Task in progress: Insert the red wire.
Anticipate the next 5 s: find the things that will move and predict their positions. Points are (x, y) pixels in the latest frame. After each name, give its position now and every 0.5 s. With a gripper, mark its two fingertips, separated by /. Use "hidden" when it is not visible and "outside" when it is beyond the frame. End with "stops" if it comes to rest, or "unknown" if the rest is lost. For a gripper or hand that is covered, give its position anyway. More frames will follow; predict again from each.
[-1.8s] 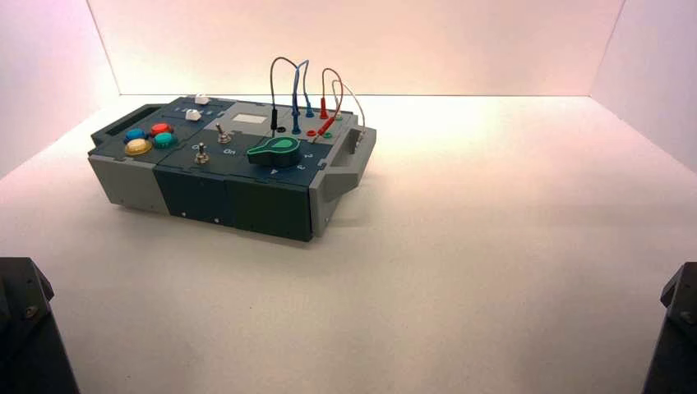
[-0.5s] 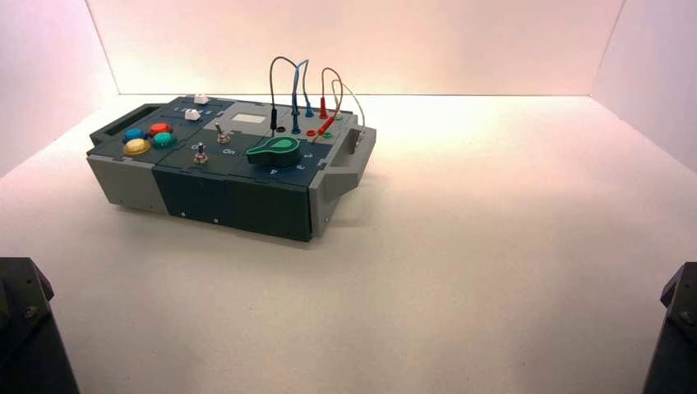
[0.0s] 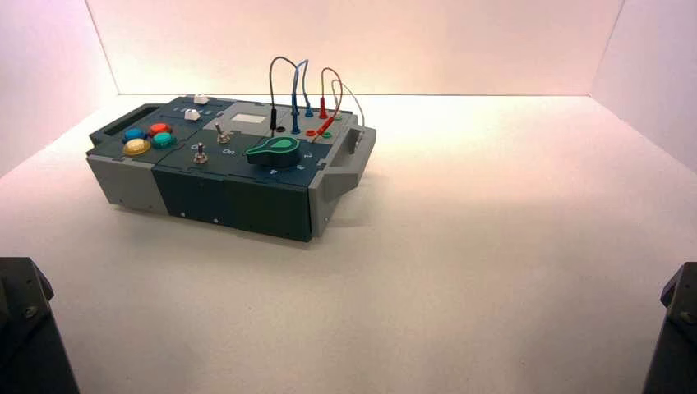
robot's left gripper: outside outside outside (144, 9)/(147, 8) (143, 15)/(145, 15) stops
robot's right gripper: outside outside/(489, 22) (360, 21)/(432, 51) (325, 52)/(393, 79) (308, 72)/(373, 96) (307, 90)/(371, 111) (303, 97)/(364, 114) (301, 105)/(360, 120) (310, 112)/(368, 126) (310, 106)/(365, 120) (306, 112)/(355, 124)

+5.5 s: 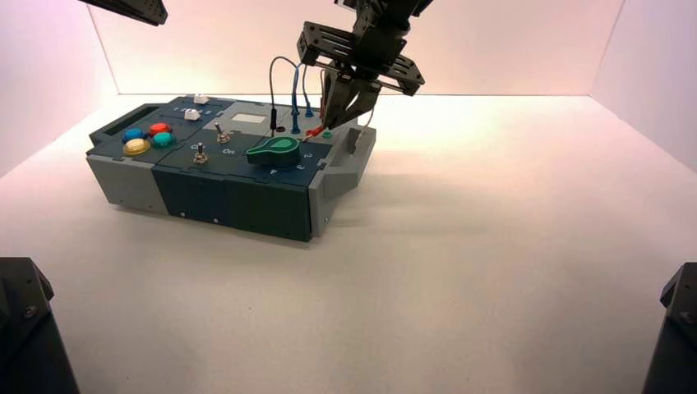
red wire with plugs: (326, 108) (324, 101) (320, 94) stops
robot's left gripper: (145, 14)/(147, 14) (145, 13)/(147, 13) (145, 13)/(147, 13) (140, 11)/(143, 11) (138, 5)/(141, 5) outside stops
robot's right gripper: (329, 116)/(333, 117) (330, 100)/(330, 100) (322, 83)/(322, 83) (316, 93)/(317, 93) stops

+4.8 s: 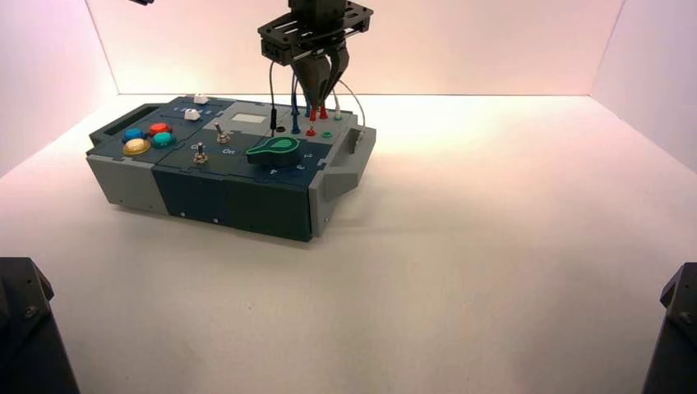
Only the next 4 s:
robot's left gripper: outside outside outside outside outside outside outside outside (154, 42)/(156, 42)
robot's right gripper: (318, 95)/(318, 95) (318, 95)/(318, 95) (316, 98)/(316, 98) (311, 104)/(311, 104) (312, 114)/(312, 114) (313, 117)/(320, 112) (301, 117)/(334, 97) (321, 79)/(357, 62) (380, 46)/(417, 34)

